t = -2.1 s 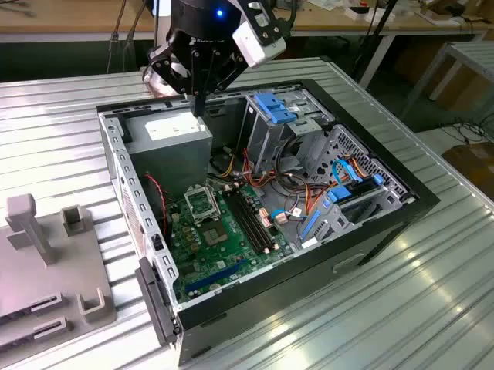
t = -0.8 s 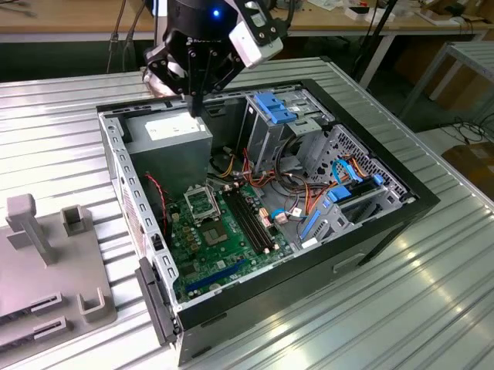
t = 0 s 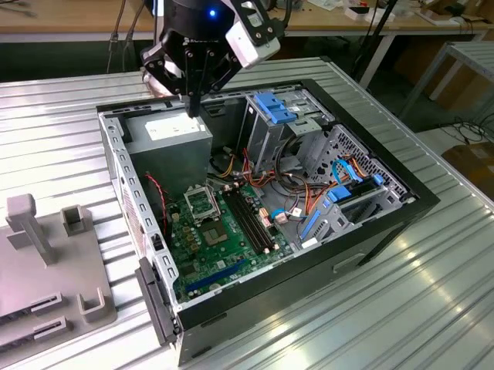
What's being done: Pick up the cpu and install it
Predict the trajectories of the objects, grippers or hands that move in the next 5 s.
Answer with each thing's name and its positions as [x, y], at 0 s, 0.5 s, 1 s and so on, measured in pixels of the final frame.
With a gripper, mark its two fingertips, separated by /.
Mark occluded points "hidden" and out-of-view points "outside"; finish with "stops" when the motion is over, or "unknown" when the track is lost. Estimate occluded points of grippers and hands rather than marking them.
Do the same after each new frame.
gripper: [192, 113]/[192, 113] [191, 113]/[191, 113] [190, 113]/[190, 114] [189, 114]/[189, 114] [189, 114]/[188, 114] [188, 114]/[188, 114] [187, 114]/[186, 114] [186, 114]/[186, 114] [185, 115]/[185, 115] [183, 115]/[182, 115] [181, 115]/[180, 115]

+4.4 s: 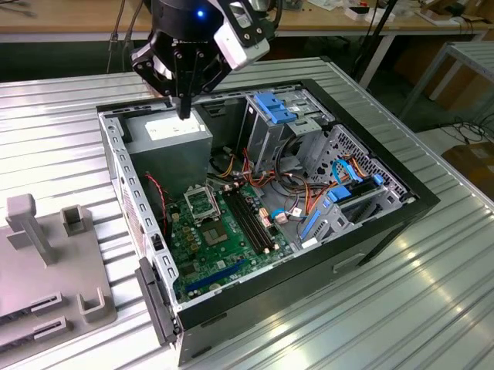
gripper: [183, 115]/[183, 115] [181, 115]/[180, 115] [180, 115]/[179, 116] [179, 116]/[178, 116] [177, 116]/[177, 116] [176, 116]/[176, 116] [175, 116]/[175, 116] stops

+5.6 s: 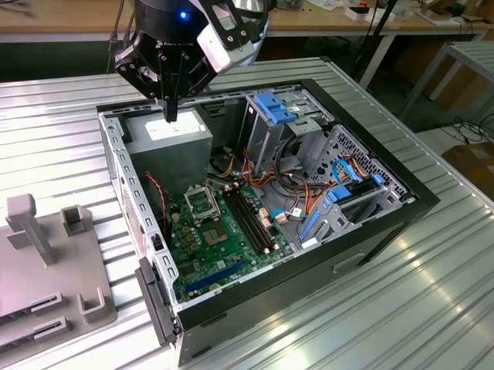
gripper: [170, 118]/[170, 118] [169, 118]/[169, 118] [168, 118]/[168, 118] [167, 119]/[167, 119] [166, 119]/[166, 119] [165, 119]/[165, 119] [164, 120]/[164, 120] [163, 120]/[162, 120] stops

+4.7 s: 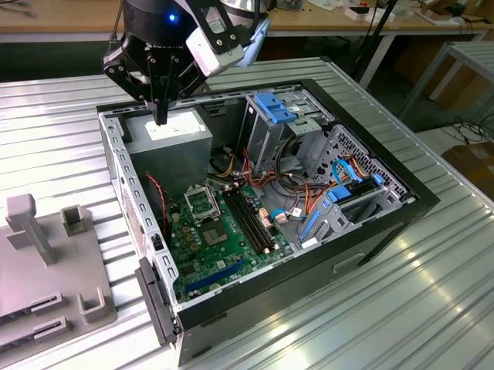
gripper: [160, 121]/[160, 121] [158, 121]/[158, 121] [156, 121]/[155, 122] [152, 122]/[151, 122] [148, 123]/[148, 123] [145, 124]/[145, 124] [142, 124]/[141, 124] [140, 125]/[139, 125] [137, 125]/[137, 125] stops

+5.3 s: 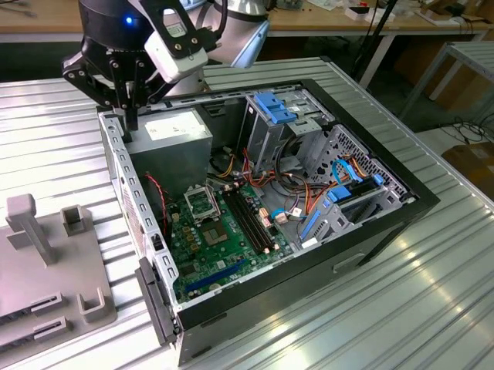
gripper: [132, 126]/[131, 126] [130, 127]/[129, 127] [127, 127]/[127, 127] [125, 127]/[125, 128] [124, 128]/[124, 128] [123, 128]/[123, 128] [121, 128]/[121, 128] [120, 128]/[120, 128] stops

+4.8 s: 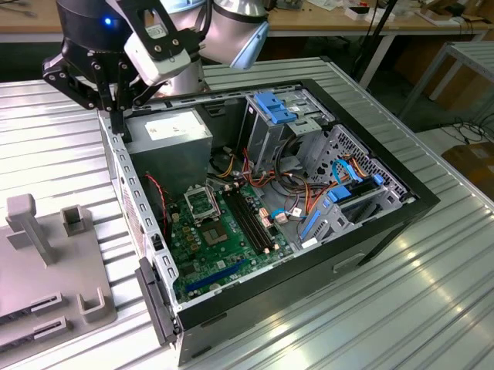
gripper: [118, 129]/[117, 129] [117, 129]/[116, 129] [115, 129]/[115, 129] [114, 129]/[113, 129] [112, 129]/[112, 130] [111, 130]/[111, 130] [110, 130]/[109, 130] [108, 130]/[108, 130] [107, 131]/[106, 131] [102, 131]/[102, 131] [97, 132]/[96, 132]

